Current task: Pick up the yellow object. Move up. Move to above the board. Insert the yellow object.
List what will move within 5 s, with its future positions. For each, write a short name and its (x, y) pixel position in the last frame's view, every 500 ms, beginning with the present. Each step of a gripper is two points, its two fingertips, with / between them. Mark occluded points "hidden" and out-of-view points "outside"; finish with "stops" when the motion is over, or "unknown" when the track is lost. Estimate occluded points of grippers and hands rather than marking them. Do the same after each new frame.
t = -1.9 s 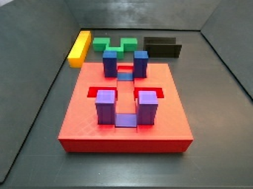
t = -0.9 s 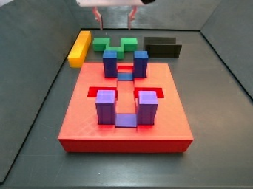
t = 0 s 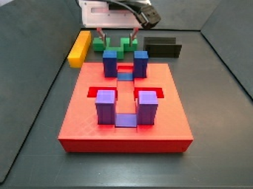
gripper: (130, 46)/(106, 46) (129, 49)/(105, 49) (125, 51)/(102, 50) (125, 53)/(102, 52) (122, 43)/(97, 42) (121, 34)/(96, 32) (105, 33)/(82, 30) (99, 38)/(76, 35) (100, 43)/(77, 41) (93, 44)/(70, 42) (90, 45)/(67, 43)

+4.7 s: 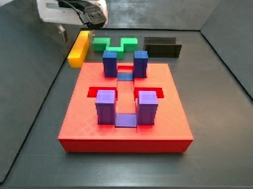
gripper: (90, 43)/(66, 41) (90, 47)/(67, 45) (90, 50)/(68, 48) (85, 49)/(75, 48) (87, 47)/(76, 47) (86, 49)/(76, 48) (85, 43)/(74, 42) (79, 11)/(67, 11) outside outside outside

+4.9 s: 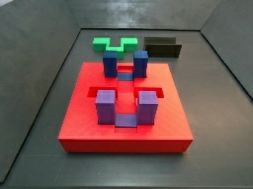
yellow bar: hidden hidden hidden (140, 27) (142, 55) (129, 66) (126, 71) (124, 70) (122, 70) (120, 69) (123, 70)
gripper: outside outside outside (147, 26)/(124, 26) (149, 54)/(129, 53) (137, 64)/(117, 63) (134, 68)/(114, 67) (133, 67)/(113, 66) stops

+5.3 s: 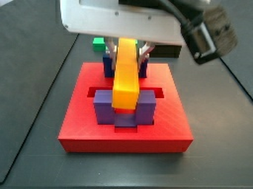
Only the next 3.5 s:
yellow bar: (127, 71) (126, 78) (127, 82) (128, 87) (128, 91) (128, 92) (127, 94) (127, 95)
gripper: (134, 68)/(116, 66) (133, 74)/(115, 73) (134, 78)/(116, 77) (135, 84)/(117, 82) (134, 86)/(117, 85) (135, 89)/(117, 88) (134, 90)/(117, 89) (134, 91)/(116, 90)

